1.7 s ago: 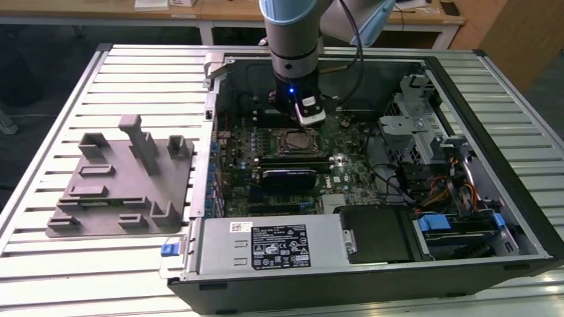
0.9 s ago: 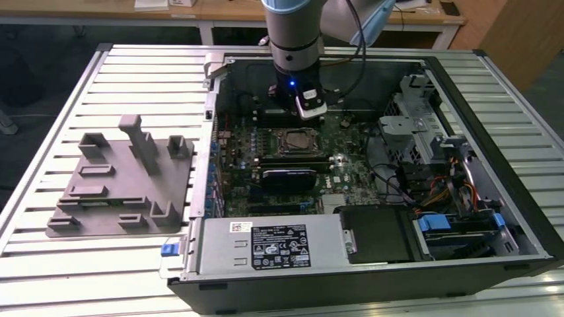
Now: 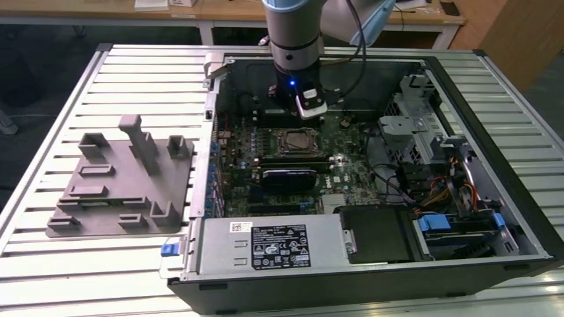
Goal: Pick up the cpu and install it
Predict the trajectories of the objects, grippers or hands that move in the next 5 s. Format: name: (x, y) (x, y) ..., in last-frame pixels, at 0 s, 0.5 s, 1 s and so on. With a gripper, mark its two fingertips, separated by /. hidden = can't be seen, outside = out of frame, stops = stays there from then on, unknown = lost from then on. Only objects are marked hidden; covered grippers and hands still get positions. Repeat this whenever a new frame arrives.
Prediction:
gripper: (301, 124)/(301, 124) (301, 128)/(301, 128) (300, 132)/(300, 132) (299, 136)/(298, 136) (298, 140)/(297, 139) (298, 141)/(297, 141) (298, 140)/(297, 140) (298, 135)/(298, 135) stops

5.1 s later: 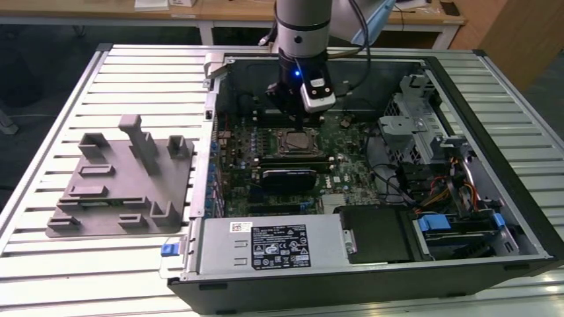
gripper: (299, 132)/(298, 132) (299, 130)/(299, 130) (299, 129)/(299, 129) (299, 129)/(299, 129) (300, 131)/(299, 131) (300, 133)/(300, 133) (300, 136)/(300, 136) (301, 138)/(301, 138) (301, 141)/(301, 141) (302, 144)/(301, 144) (302, 151)/(302, 151)

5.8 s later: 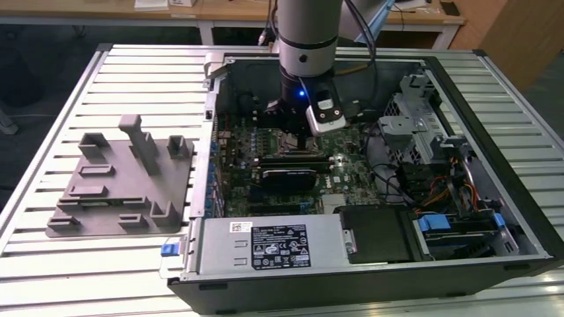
gripper: (301, 150)/(301, 150) (301, 150)/(301, 150) (299, 151)/(299, 151) (296, 150)/(296, 150) (296, 150)/(295, 150) (295, 150)/(295, 150) (295, 150)/(295, 150) (295, 150)/(294, 150) (293, 151)/(292, 151) stops

